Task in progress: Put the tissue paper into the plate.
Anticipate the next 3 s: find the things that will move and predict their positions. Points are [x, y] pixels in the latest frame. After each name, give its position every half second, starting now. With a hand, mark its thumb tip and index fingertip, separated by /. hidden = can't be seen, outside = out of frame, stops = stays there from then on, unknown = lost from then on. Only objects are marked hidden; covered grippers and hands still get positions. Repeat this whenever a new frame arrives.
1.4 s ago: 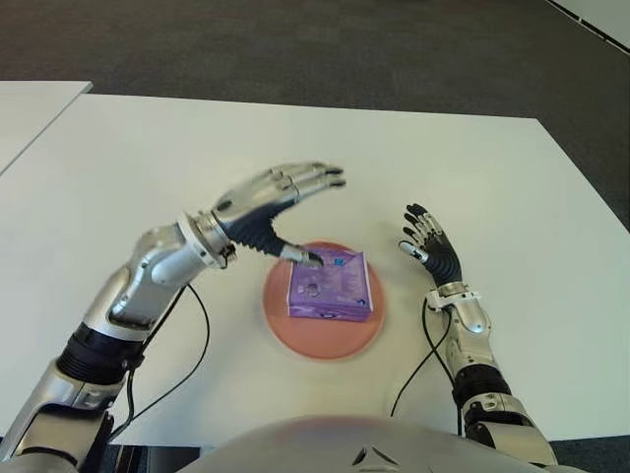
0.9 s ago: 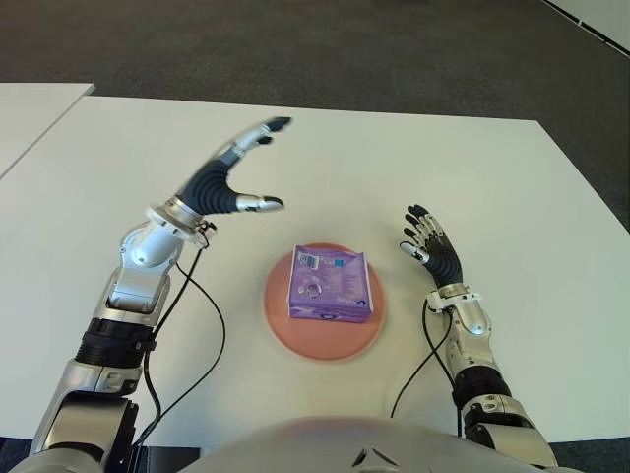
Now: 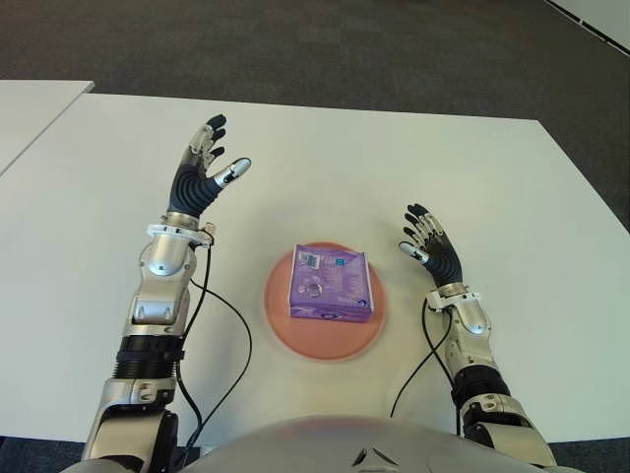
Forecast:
left robot hand: [249, 161]/[222, 116] [262, 208]/[240, 175] [264, 225]/[244, 197] [266, 228]/[245, 202] [261, 226]/[239, 201] [254, 222]/[231, 200] [252, 221]/[228, 201]

